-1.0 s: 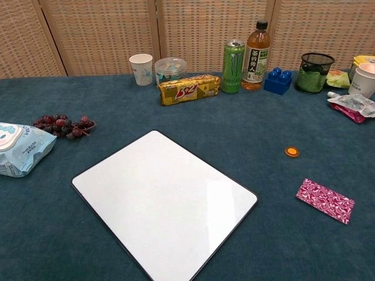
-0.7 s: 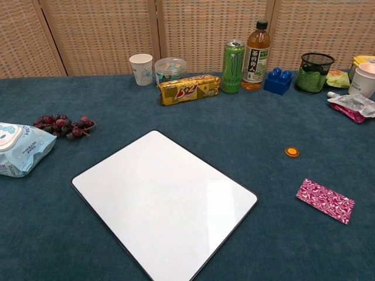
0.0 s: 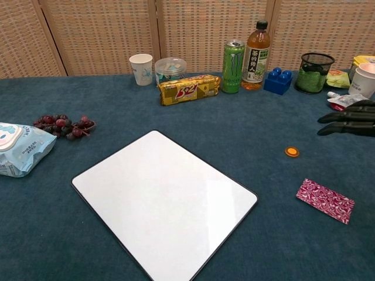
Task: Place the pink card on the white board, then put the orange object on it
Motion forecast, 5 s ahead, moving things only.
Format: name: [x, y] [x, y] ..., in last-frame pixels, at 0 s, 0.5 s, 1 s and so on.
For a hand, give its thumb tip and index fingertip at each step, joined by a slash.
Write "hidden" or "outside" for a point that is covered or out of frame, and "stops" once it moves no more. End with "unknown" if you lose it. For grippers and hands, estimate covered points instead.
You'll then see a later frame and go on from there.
pink patterned card: [325, 201] [325, 201] [325, 201] [325, 201] [319, 198] [298, 184] [227, 187] [162, 177] [149, 172] stops
five-fingered robot hand: [374, 180]/[318, 133] [366, 210]/[295, 165] [360, 215]/[293, 174] [354, 219]/[291, 180] [341, 217]/[292, 184] [319, 204]/[273, 170] [247, 207]/[203, 173] [208, 201]/[157, 154] [265, 148]/[228, 106] [293, 145]/[276, 120] [299, 148]/[291, 132]

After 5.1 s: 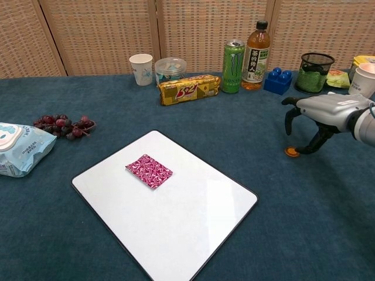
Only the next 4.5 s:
round orange magnet: [292, 152] [292, 152] [292, 152] [287, 154] [242, 142] [171, 154] [144, 167] [148, 173] stops
five-fingered robot hand: [296, 150]/[288, 134] [295, 155]/[288, 139] [296, 160]/[289, 147] [291, 161]/[285, 149] [246, 149]/[242, 137] [175, 162]/[172, 148] [149, 176]/[142, 155] [158, 175]/[139, 127] [197, 132]/[179, 82] [308, 90]/[287, 35]

